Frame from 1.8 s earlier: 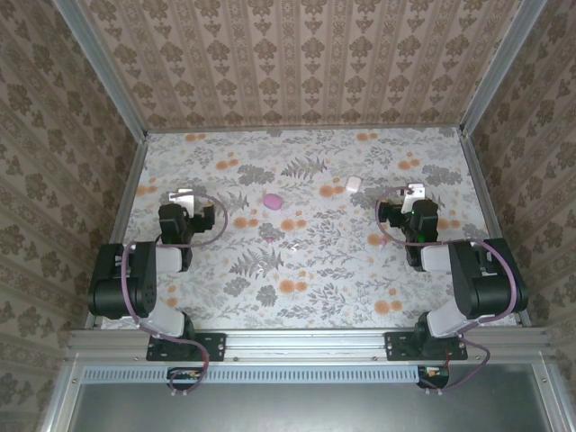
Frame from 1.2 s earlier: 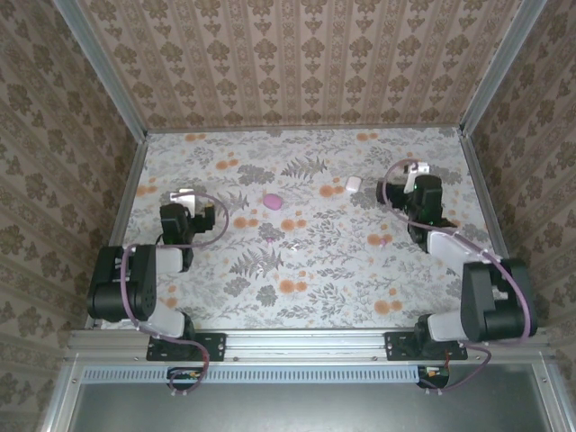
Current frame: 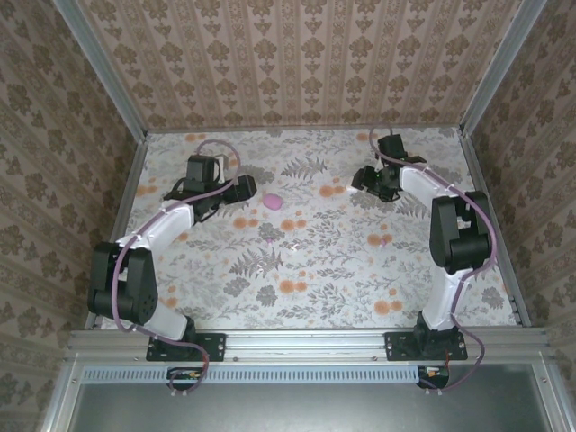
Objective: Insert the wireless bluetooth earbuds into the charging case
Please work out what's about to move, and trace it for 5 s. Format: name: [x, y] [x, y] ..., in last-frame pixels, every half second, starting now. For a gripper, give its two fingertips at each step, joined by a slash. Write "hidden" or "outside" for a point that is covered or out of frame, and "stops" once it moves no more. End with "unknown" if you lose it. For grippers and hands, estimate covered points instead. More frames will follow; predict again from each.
white charging case: [354, 185] [353, 185] [351, 184] [350, 183] [350, 183] [355, 184] [353, 183] [334, 182] [315, 180] hidden hidden
robot's left gripper: [226, 192]/[251, 186] [226, 195]/[253, 189] [226, 195]/[253, 190] [226, 196]/[253, 190] [225, 195]/[252, 190] [225, 195]/[252, 190] [225, 195]/[252, 190] [229, 191]/[255, 186] [258, 182]/[279, 180] [293, 188]/[303, 190] [303, 193]/[310, 195]
robot's right gripper: [357, 185]/[372, 192] [354, 181]/[365, 187] [350, 183]/[359, 189] [341, 179]/[357, 187] [344, 180]/[360, 187] [346, 186]/[364, 190] [349, 188]/[364, 187] [349, 189]/[360, 188] [315, 190]/[325, 181] [308, 199]/[315, 186] [307, 198]/[314, 185]

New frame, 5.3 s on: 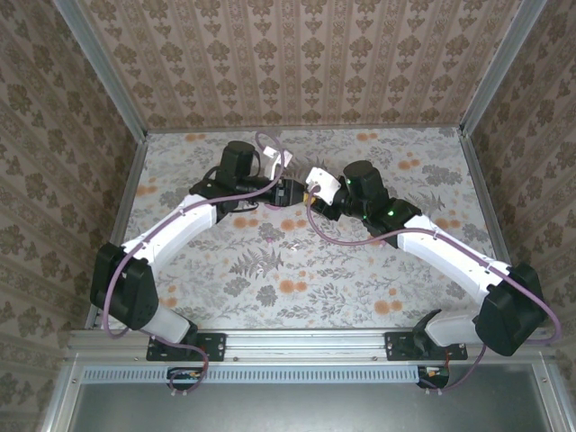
robot's left gripper: [305, 194]/[310, 195] [308, 193]/[312, 194] [298, 181]/[302, 183] [297, 162]/[301, 168] [293, 157]/[299, 163] [292, 157]/[299, 165] [294, 160]/[300, 167] [295, 163]/[300, 169] [297, 165]/[301, 170] [304, 171]/[307, 177] [306, 174]/[309, 180]
robot's right gripper: [307, 198]/[314, 184] [308, 198]/[315, 185] [319, 183]/[336, 168] [312, 145]/[318, 157] [293, 145]/[295, 159] [293, 148]/[295, 159] [295, 152]/[298, 163] [294, 152]/[297, 163] [313, 159]/[324, 163] [312, 174]/[327, 170] [311, 169]/[326, 166]

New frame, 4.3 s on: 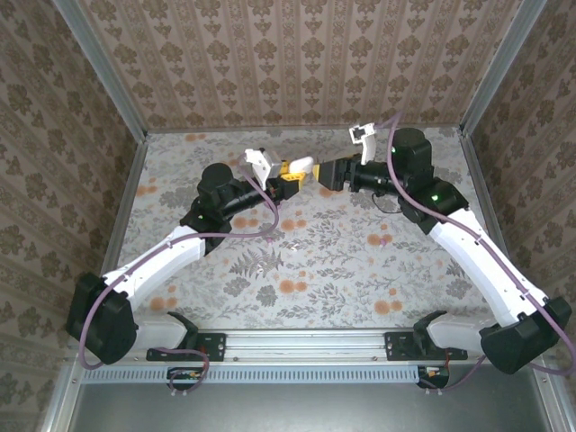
white charging case: [301, 166] [304, 169] [304, 171] [304, 171] [304, 171] [304, 169] [299, 169] [283, 172] [277, 175] [271, 178] [269, 179]
robot's left gripper: [301, 169]/[305, 174] [306, 173]/[309, 179] [307, 175]/[309, 181] [307, 175]/[309, 181] [306, 176]/[309, 182] [306, 177]/[309, 182] [301, 175]/[305, 181] [279, 179]/[284, 184] [266, 185]/[271, 190] stops
robot's right gripper: [314, 168]/[329, 164] [311, 173]/[326, 169] [310, 164]/[326, 162] [309, 173]/[324, 167] [309, 171]/[323, 165] [310, 156]/[326, 154] [378, 172]/[390, 178] [305, 212]/[316, 215] [277, 230]/[288, 231] [283, 242]/[294, 243] [288, 254]/[299, 254]

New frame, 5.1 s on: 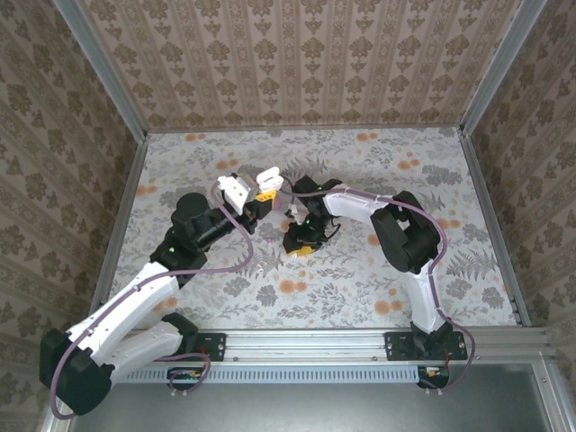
white charging case: [269, 179] [258, 178] [240, 180] [240, 182] [241, 183] [250, 182] [264, 181] [278, 180] [286, 181] stops
robot's left gripper: [269, 186]/[274, 192] [258, 183]/[264, 188] [240, 186]/[246, 191] [239, 189]/[245, 193] [240, 189]/[246, 194] [245, 190]/[250, 195] [257, 188]/[263, 193] [282, 189]/[286, 193] stops
robot's right gripper: [288, 255]/[299, 255] [289, 250]/[300, 249] [288, 251]/[301, 250] [289, 254]/[301, 253] [290, 255]/[300, 253] [292, 254]/[300, 253] [311, 224]/[319, 224] [314, 192]/[324, 192] [305, 176]/[314, 176] [297, 169]/[306, 168] [290, 174]/[299, 171]

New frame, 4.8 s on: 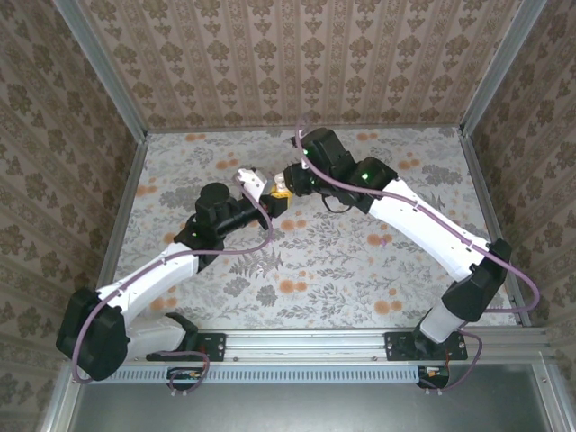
white charging case: [285, 182] [285, 182] [284, 180] [284, 179] [284, 179] [280, 177] [260, 174] [238, 174] [217, 190] [211, 196] [211, 197]
white earbud: hidden hidden hidden hidden hidden hidden hidden [245, 174] [224, 189] [218, 195] [218, 196]
robot's left gripper: [287, 188]/[291, 193] [286, 188]/[290, 192] [285, 187]/[290, 191] [285, 186]/[290, 190] [285, 185]/[290, 190] [285, 185]/[290, 190] [271, 176]/[276, 181] [240, 180]/[246, 184] [219, 197]/[225, 201] [213, 203]/[220, 207] [214, 203]/[220, 207]
robot's right gripper: [290, 176]/[299, 173] [288, 176]/[297, 172] [286, 179]/[296, 175] [284, 180]/[297, 175] [282, 181]/[299, 175] [284, 177]/[300, 174] [320, 173]/[333, 176] [270, 252]/[283, 253] [259, 269]/[273, 267] stops

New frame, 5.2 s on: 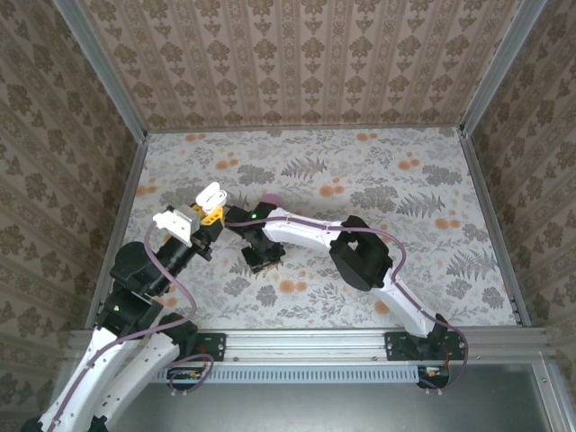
white charging case: [211, 197] [219, 194] [231, 189] [235, 187] stops
white earbud: [218, 196] [227, 193] [238, 189] [242, 187] stops
white earbud: [265, 268] hidden [322, 260] [324, 259] hidden hidden hidden [323, 261] stops
robot's left gripper: [214, 203]/[221, 207] [221, 200]/[228, 205] [234, 195]/[240, 200] [237, 193]/[243, 198] stops
robot's right gripper: [260, 270]/[269, 266] [291, 271]/[299, 267] [318, 256]/[331, 254] [313, 249]/[326, 247] [311, 253]/[325, 251] [315, 264]/[328, 262] [315, 260]/[328, 257] [315, 260]/[327, 256] [316, 261]/[326, 257] stops

